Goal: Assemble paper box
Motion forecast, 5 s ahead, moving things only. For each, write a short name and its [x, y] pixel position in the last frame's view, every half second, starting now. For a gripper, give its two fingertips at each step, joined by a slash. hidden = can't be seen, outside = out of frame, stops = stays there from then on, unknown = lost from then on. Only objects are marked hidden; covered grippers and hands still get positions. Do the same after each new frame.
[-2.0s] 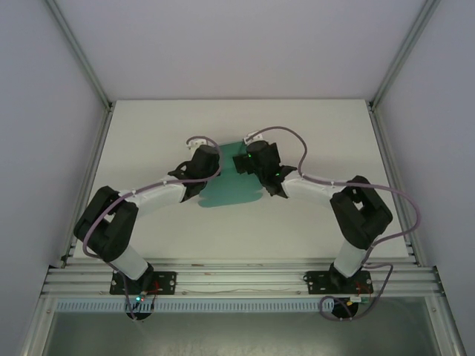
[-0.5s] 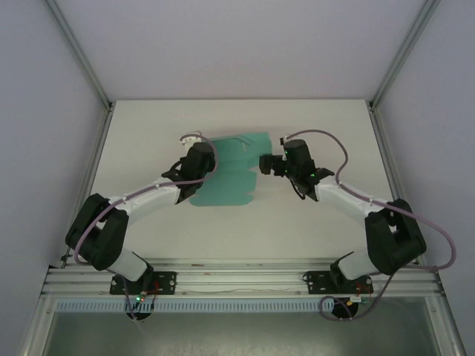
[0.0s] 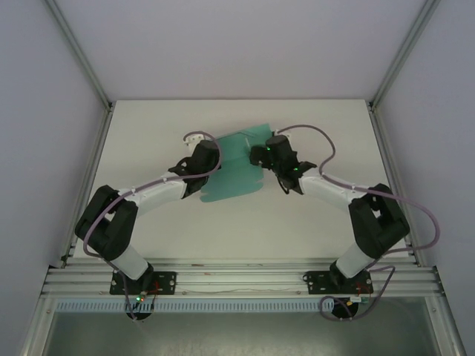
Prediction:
teal paper box: [232, 162] [234, 164] [230, 182] [233, 185] [233, 185] [235, 185] [238, 184] [242, 182] [246, 180] stops
robot's left gripper: [209, 152]/[210, 152] [209, 154]/[211, 154] [212, 164]/[214, 164] [214, 164]/[216, 164] [214, 166]/[215, 166] [217, 163]/[218, 163] [223, 161]/[224, 161] [223, 163]/[225, 164] [226, 163]/[227, 163] [227, 160]/[228, 160] [224, 158]/[225, 159]
robot's right gripper: [251, 154]/[276, 150] [240, 156]/[265, 148] [253, 167]/[278, 155] [262, 151]/[288, 141] [248, 170]/[269, 158] [263, 174]/[284, 162] [269, 173]/[275, 168] [272, 171]/[274, 170] [274, 165]/[275, 164] [274, 158]/[274, 158] [271, 164]/[281, 162]

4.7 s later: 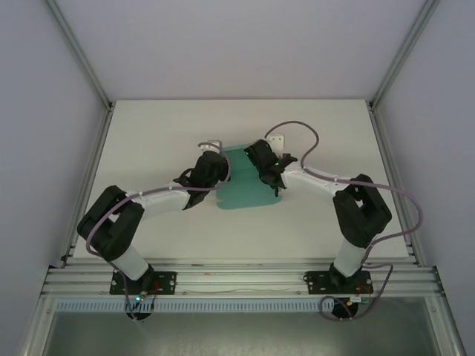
robot's left gripper: [226, 159]/[227, 159] [224, 159]/[225, 159] [225, 158]/[226, 158] [226, 158]/[227, 159] [224, 162]/[225, 162] [221, 166]/[222, 166] [220, 166]/[222, 166] [222, 163]/[224, 164] [228, 164]/[229, 164] [232, 166]/[233, 166] [232, 167]/[233, 167]
robot's right gripper: [272, 158]/[273, 158] [269, 166]/[291, 157] [296, 163]/[316, 161] [266, 176]/[275, 168] [252, 175]/[262, 167] [247, 174]/[257, 169] [243, 176]/[252, 170] [249, 163]/[254, 161] [260, 160]/[260, 160] [266, 162]/[266, 162] [263, 164]/[272, 164]

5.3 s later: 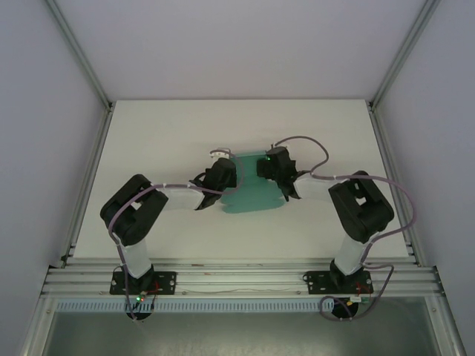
teal paper box: [251, 183] [248, 188] [240, 199] [239, 204] [244, 199] [243, 199] [243, 199] [241, 197] [235, 186] [243, 167] [245, 169]
robot's left gripper: [230, 167]/[231, 167] [231, 166]/[232, 167] [231, 180]/[232, 181] [236, 182]/[237, 183] [241, 173]/[246, 185] [248, 155]/[259, 179] [172, 136]/[201, 141] [154, 180]/[180, 175] [146, 177]/[173, 170] [146, 174]/[173, 166] [181, 163]/[205, 167]
robot's right gripper: [258, 165]/[277, 161] [267, 153]/[291, 150] [295, 162]/[322, 163] [297, 167]/[324, 168] [298, 169]/[325, 170] [298, 172]/[324, 173] [262, 180]/[278, 161] [240, 187]/[237, 171] [245, 184]/[245, 181] [257, 191]/[260, 190] [253, 190]/[267, 187]

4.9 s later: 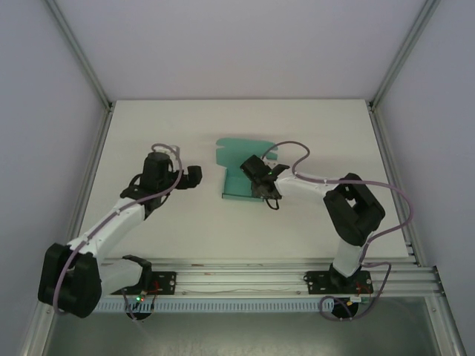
teal paper box: [246, 168] [244, 170] [245, 170] [246, 169] [247, 162] [247, 158] [248, 162] [248, 165] [247, 167] stops
robot's left gripper: [174, 168]/[199, 169] [210, 140]/[226, 156] [224, 146]/[229, 158] [227, 152]/[227, 153] [232, 141]/[232, 141] [229, 138]/[229, 138] [231, 142]/[231, 142] [232, 153]/[233, 153] [233, 163]/[233, 163] [211, 171]/[237, 169] [199, 138]/[223, 131]
robot's right gripper: [254, 191]/[265, 190] [255, 168]/[278, 155] [260, 157]/[269, 144] [264, 158]/[265, 156] [266, 151]/[267, 150] [259, 145]/[260, 145] [259, 145]/[259, 145] [261, 154]/[261, 154] [262, 161]/[262, 161] [259, 163]/[259, 163] [259, 164]/[260, 164]

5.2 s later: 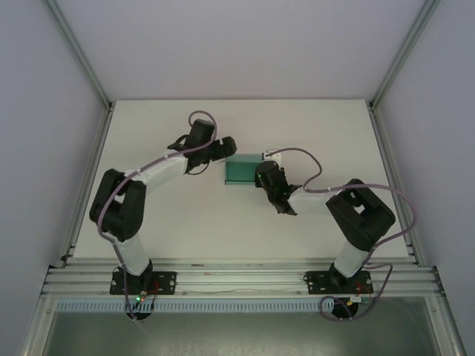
teal paper box: [245, 169] [249, 169] [250, 168] [251, 168] [249, 165] [246, 163] [250, 166] [253, 174] [253, 178] [252, 178] [251, 181]
robot's left gripper: [213, 151]/[233, 145] [225, 166]/[238, 162] [229, 169]/[240, 165] [233, 166]/[237, 164] [228, 165]/[230, 164] [226, 164]/[229, 162] [219, 146]/[237, 157] [235, 166]/[243, 192] [238, 169]/[243, 187] [240, 173]/[242, 185] [233, 178]/[235, 188]
robot's right gripper: [259, 167]/[261, 167] [261, 179]/[270, 177] [263, 185]/[287, 179] [265, 161]/[287, 163] [253, 165]/[268, 169] [250, 160]/[255, 162] [255, 158]/[260, 164] [257, 166]/[262, 174] [259, 167]/[264, 176] [257, 162]/[266, 178] [286, 146]/[308, 154]

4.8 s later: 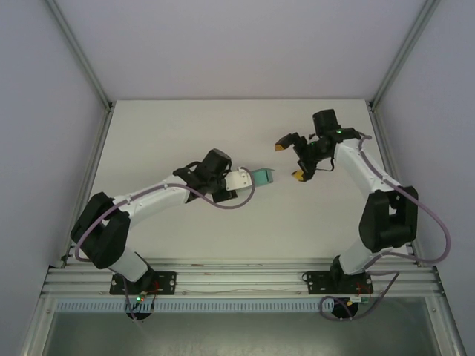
teal paper box: [252, 179] [249, 185] [247, 192] [248, 192] [246, 191] [246, 191] [246, 190] [245, 189] [244, 188] stops
robot's left gripper: [235, 180]/[237, 191] [232, 186]/[234, 197] [235, 189]/[236, 200] [236, 189]/[237, 200] [236, 188]/[237, 199] [235, 187]/[237, 197] [235, 186]/[238, 197] [235, 176]/[242, 198] [216, 167]/[231, 180] [225, 175]/[225, 176] [226, 177]/[226, 177]
robot's right gripper: [272, 150]/[289, 169] [281, 170]/[301, 157] [262, 180]/[269, 163] [264, 182]/[267, 176] [263, 178]/[263, 177] [262, 175]/[262, 175] [262, 177]/[262, 177] stops

